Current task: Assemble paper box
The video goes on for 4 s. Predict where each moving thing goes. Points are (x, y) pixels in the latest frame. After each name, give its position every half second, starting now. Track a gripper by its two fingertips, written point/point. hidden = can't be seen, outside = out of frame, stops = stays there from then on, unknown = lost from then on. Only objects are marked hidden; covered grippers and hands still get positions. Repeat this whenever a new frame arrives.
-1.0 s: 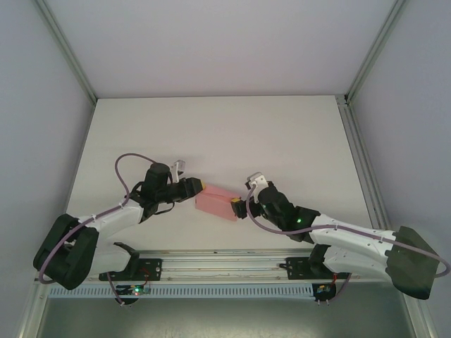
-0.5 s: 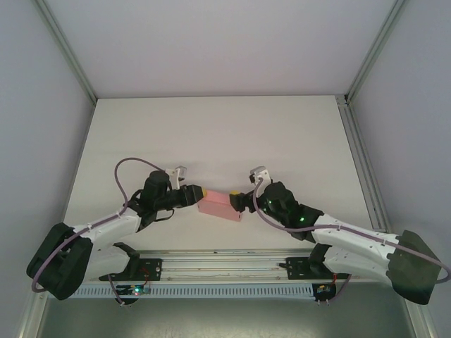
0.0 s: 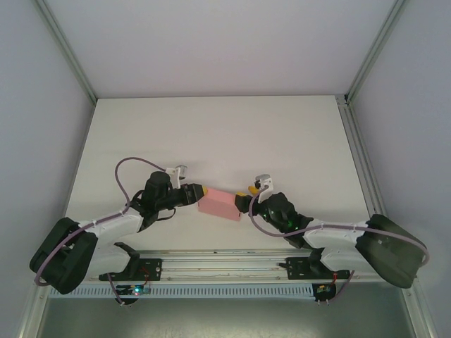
pink paper box: (220, 204) (218, 203) (218, 204) (218, 192) (219, 181) (223, 187) (226, 192) stops
robot's left gripper: (202, 192)/(207, 191) (201, 190)/(204, 190) (188, 186)/(207, 183) (156, 174)/(180, 167) (147, 176)/(172, 169) (143, 180)/(169, 172) (141, 178)/(166, 170) (117, 160)/(140, 149) (129, 163)/(152, 159)
robot's right gripper: (236, 194)/(248, 189) (232, 195)/(237, 191) (217, 194)/(236, 177) (215, 209)/(224, 189) (224, 184)/(228, 174) (225, 194)/(224, 182) (230, 207)/(232, 180) (285, 153)/(310, 149) (288, 163)/(312, 160)

